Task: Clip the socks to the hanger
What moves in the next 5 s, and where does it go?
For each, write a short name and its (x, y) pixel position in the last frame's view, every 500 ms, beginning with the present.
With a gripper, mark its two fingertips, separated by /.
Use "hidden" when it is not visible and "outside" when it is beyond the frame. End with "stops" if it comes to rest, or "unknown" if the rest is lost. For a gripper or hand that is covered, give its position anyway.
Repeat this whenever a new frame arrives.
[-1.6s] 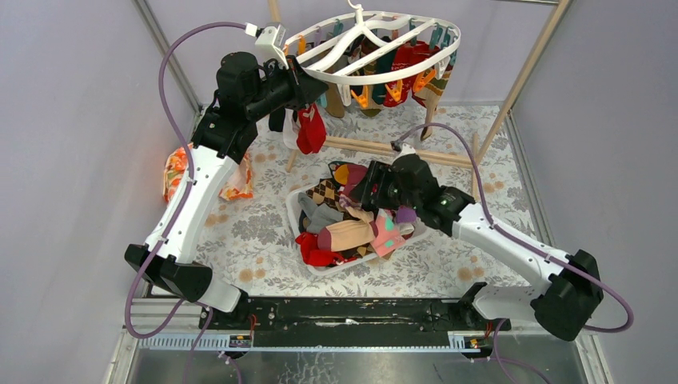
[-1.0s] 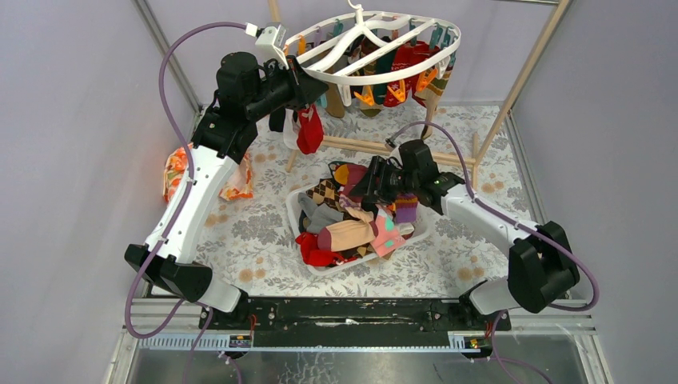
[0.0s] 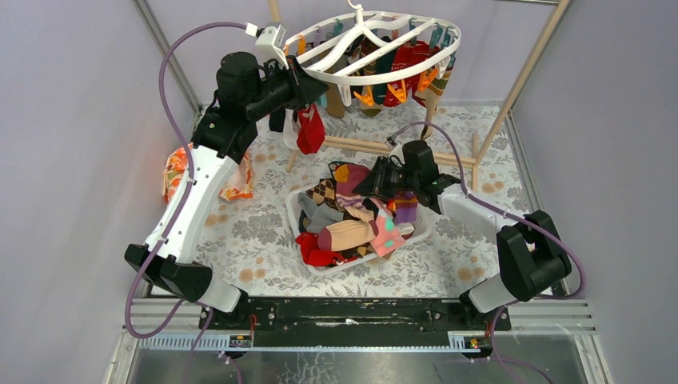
beige and maroon striped sock: (352, 213) (354, 210) (351, 201) (341, 185) (336, 175) (334, 174) (334, 173) (334, 173) (335, 171) (337, 165) (334, 159)
robot's right gripper: (353, 191)/(355, 191) (355, 170)/(355, 170) (351, 161)/(351, 161) (341, 135)/(341, 135) (334, 126)/(334, 126) (331, 127)/(331, 127) (331, 129)/(331, 129) (331, 126)/(331, 126) (334, 119)/(334, 119) stops

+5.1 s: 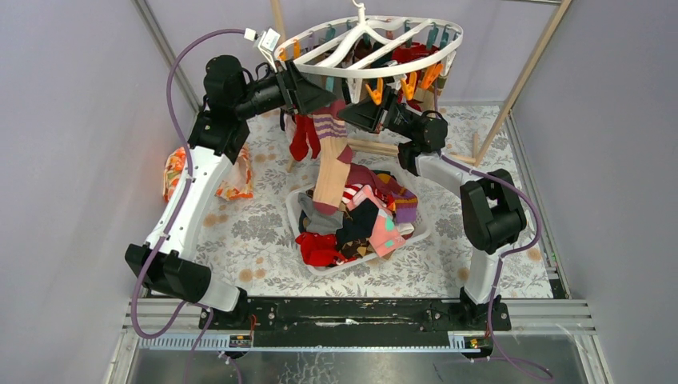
beige and maroon striped sock: (333, 158) (326, 147) (320, 137) (313, 132) (307, 127) stops
robot's left gripper: (325, 93)/(337, 95) (310, 113)/(329, 117) (319, 123)/(323, 123) (305, 113)/(305, 113) (298, 106)/(298, 106) stops
robot's right gripper: (336, 113)/(336, 113) (335, 109)/(335, 109) (322, 115)/(320, 115) (324, 124)/(320, 127) (350, 124)/(348, 124) (351, 110)/(354, 100) (343, 108)/(351, 99) (345, 104)/(358, 94) (345, 101)/(358, 92) (348, 98)/(350, 97) (345, 98)/(345, 98)

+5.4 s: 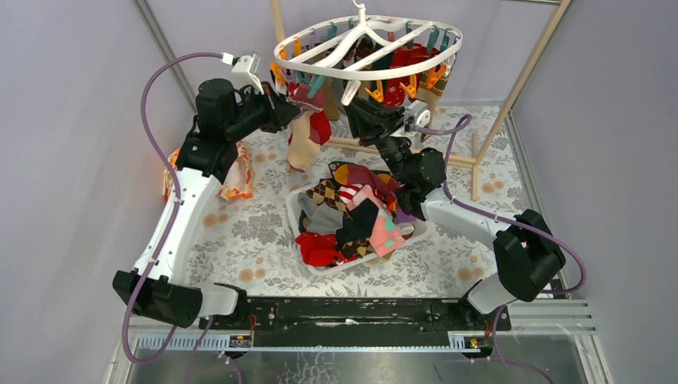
beige and maroon striped sock: (307, 126) (306, 126) (306, 126) (306, 126) (318, 133) (325, 136) (323, 136) stops
robot's left gripper: (299, 108)/(299, 108) (298, 108)/(298, 108) (297, 106)/(297, 106) (294, 105)/(295, 105) (280, 95)/(298, 97) (319, 94)/(335, 96) (328, 88)/(341, 89) (335, 85)/(336, 85) (329, 85)/(331, 85) stops
robot's right gripper: (343, 100)/(350, 95) (340, 102)/(351, 94) (339, 102)/(350, 94) (346, 89)/(347, 88) (337, 94)/(340, 92) (328, 96)/(332, 94) (326, 97)/(329, 95) (314, 120)/(346, 105) (366, 185)/(393, 177) (379, 238)/(402, 232) (390, 238)/(404, 237)

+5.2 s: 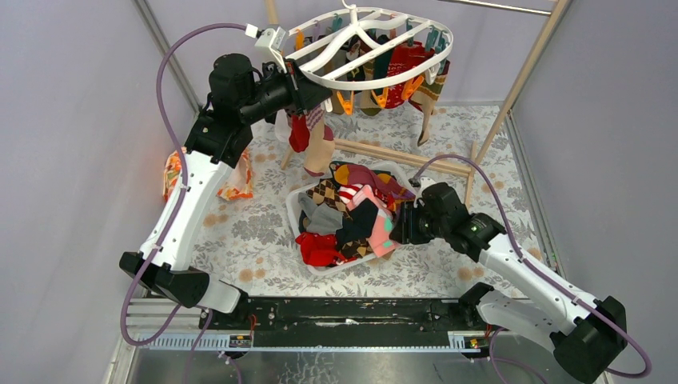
pink sock with mint patches: (378, 223) (379, 211) (381, 197) (395, 198) (412, 201) (396, 226) (385, 230) (377, 228) (373, 222) stops
robot's right gripper: (390, 236)/(400, 236) (393, 215)/(393, 215) (397, 173)/(397, 173) (427, 142)/(427, 142) (441, 140)/(441, 140) (358, 204)/(358, 204) (310, 199)/(330, 189) (314, 235)/(327, 210) (320, 238)/(327, 214) (318, 219)/(319, 216) (326, 212)/(326, 212)

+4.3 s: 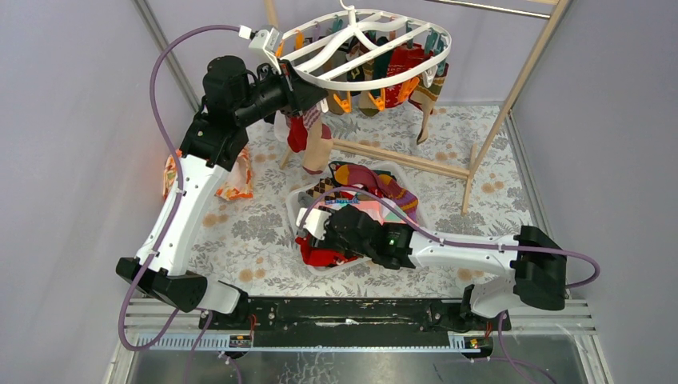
pink sock with mint patches: (371, 219) (370, 222) (370, 226) (371, 223) (371, 222) (372, 222) (372, 222) (372, 220) (368, 219) (360, 210) (348, 186)
robot's right gripper: (319, 233)/(324, 218) (321, 213)/(321, 213) (334, 199)/(336, 196) (321, 238)/(337, 206) (316, 239)/(324, 212) (311, 233)/(318, 209) (315, 227)/(318, 210) (318, 204)/(318, 204) (349, 163)/(349, 163) (329, 154)/(329, 154) (326, 130)/(326, 130)

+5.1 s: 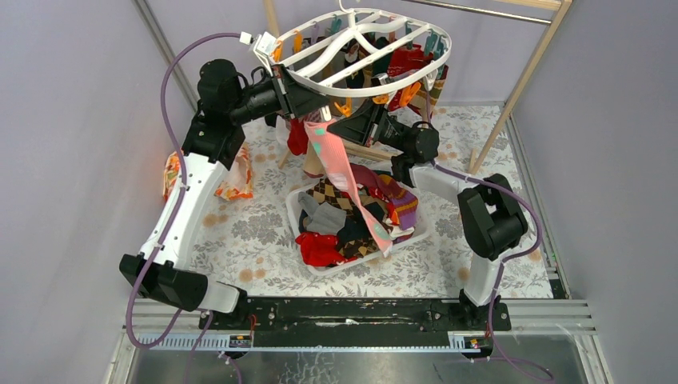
pink sock with mint patches: (345, 178) (343, 174) (347, 175) (348, 173) (349, 170) (351, 171) (360, 165) stops
robot's left gripper: (327, 98)/(328, 99) (328, 99)/(329, 99) (328, 99)/(329, 99) (328, 99)/(330, 99) (326, 96)/(328, 96) (310, 101)/(325, 102) (276, 113)/(300, 119) (254, 185)/(280, 190) (247, 186)/(274, 188) (245, 186)/(272, 186) (243, 183)/(270, 182)
robot's right gripper: (326, 127)/(326, 127) (326, 123)/(326, 123) (332, 118)/(332, 118) (333, 112)/(333, 112) (333, 109)/(332, 109) (341, 121)/(331, 119) (366, 150)/(380, 153) (453, 185)/(483, 199) (469, 199)/(496, 214) (450, 182)/(479, 189) (449, 182)/(478, 189)

